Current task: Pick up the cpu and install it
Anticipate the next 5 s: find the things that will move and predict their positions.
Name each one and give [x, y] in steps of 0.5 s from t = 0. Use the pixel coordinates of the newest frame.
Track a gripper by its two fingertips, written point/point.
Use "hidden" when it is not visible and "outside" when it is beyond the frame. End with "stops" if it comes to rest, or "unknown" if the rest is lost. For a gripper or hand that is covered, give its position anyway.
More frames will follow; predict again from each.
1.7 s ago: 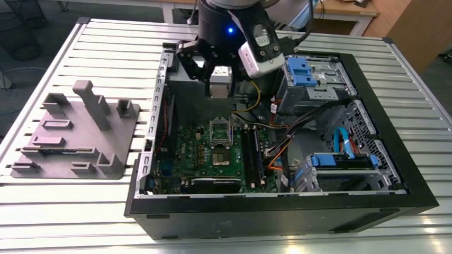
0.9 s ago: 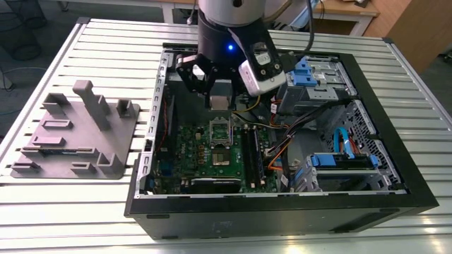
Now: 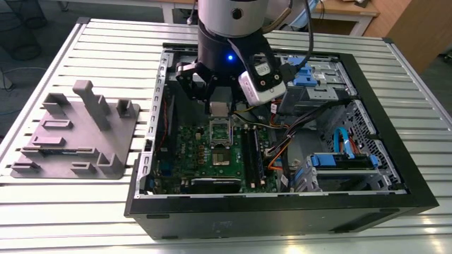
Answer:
square silver CPU: [219, 109] [219, 111] [218, 112] [218, 113] [218, 115] [218, 116] [218, 118] stops
gripper: [232, 113]/[210, 113] [232, 115]/[210, 116] [231, 117]/[211, 117] [231, 117]/[211, 117] [231, 119]/[211, 120] [231, 120]/[211, 120] [231, 120]/[211, 121] stops

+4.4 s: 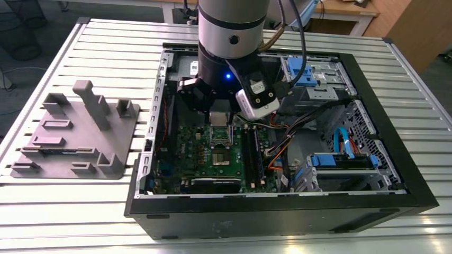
square silver CPU: [218, 119] [218, 120] [218, 123] [218, 126] [218, 126] [218, 126] [218, 128] stops
gripper: [231, 123]/[211, 123] [231, 123]/[211, 124] [230, 126]/[211, 126] [230, 129]/[210, 130] [230, 129]/[210, 130] [230, 130]/[210, 130] [230, 132]/[210, 132] stops

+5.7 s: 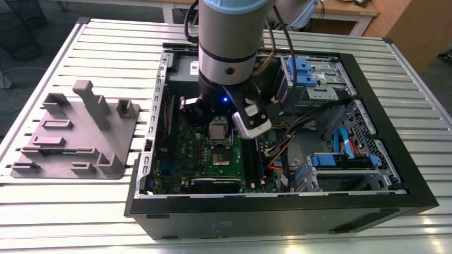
square silver CPU: [217, 132] [218, 138] [219, 142] [220, 146] [221, 149] [222, 153] stops
gripper: [229, 136]/[210, 137] [229, 142]/[211, 142] [232, 147]/[213, 148] [234, 152]/[216, 153] [235, 156]/[217, 157] [235, 158]/[217, 159] stops

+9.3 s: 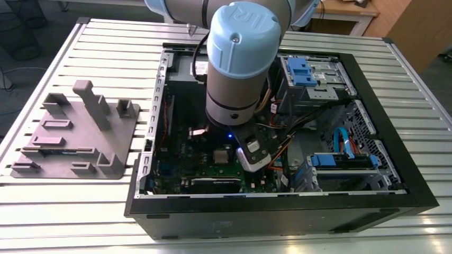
gripper: [235, 160]/[214, 161] [235, 159]/[214, 160] [235, 159]/[214, 160] [233, 160]/[216, 160] [233, 158]/[216, 159] [233, 158]/[216, 159] [230, 159]/[220, 159] [225, 159]/[225, 159] stops

